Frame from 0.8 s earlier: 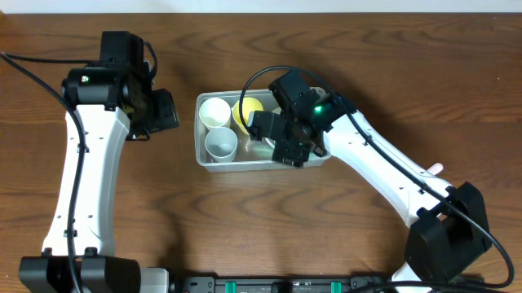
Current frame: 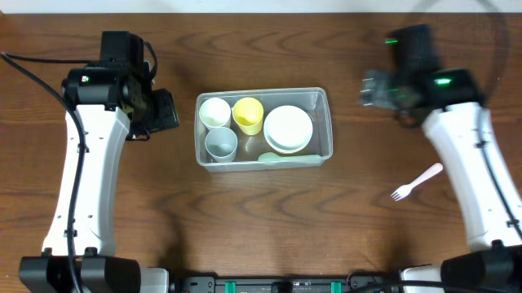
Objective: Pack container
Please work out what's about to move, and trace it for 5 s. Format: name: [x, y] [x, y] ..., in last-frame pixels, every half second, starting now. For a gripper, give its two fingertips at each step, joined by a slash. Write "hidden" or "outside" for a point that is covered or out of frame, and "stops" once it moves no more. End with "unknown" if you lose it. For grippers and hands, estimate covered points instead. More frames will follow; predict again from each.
pale pink plastic fork: [417, 182] [417, 182] [417, 182] [417, 182] [420, 185] [423, 189] [411, 158] [378, 107] [292, 119] [288, 156] [286, 162]
robot's left gripper: [147, 126]/[173, 119] [147, 126]/[173, 119] [147, 127]/[173, 120] [147, 128]/[173, 121] [147, 129]/[173, 122] [147, 129]/[172, 122] [147, 129]/[173, 122] [147, 129]/[173, 122] [147, 129]/[173, 122] [147, 129]/[173, 122] [147, 114]/[174, 107]
robot's right gripper: [373, 89]/[417, 101] [424, 149]/[444, 185] [411, 170]/[427, 204] [409, 172]/[425, 206] [415, 183]/[423, 200] [418, 187]/[420, 192] [414, 181]/[415, 183] [363, 97]/[365, 97] [296, 126]/[297, 124] [293, 147]/[297, 129] [316, 92]/[355, 75]

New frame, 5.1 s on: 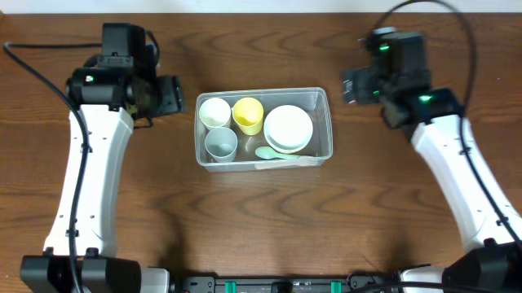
robot's left gripper: [148, 104]/[181, 98] [151, 112]/[195, 108] [146, 159]/[193, 160] [145, 178]/[192, 178] [145, 178]/[192, 178] [145, 178]/[192, 177] [145, 178]/[192, 177] [145, 178]/[192, 177] [137, 184]/[182, 183] [137, 170]/[179, 166] [136, 167]/[179, 164]
robot's right gripper: [348, 76]/[391, 71] [380, 87]/[423, 96] [388, 138]/[434, 148] [385, 169]/[429, 180] [385, 164]/[430, 172] [376, 160]/[422, 157] [370, 166]/[415, 160] stops

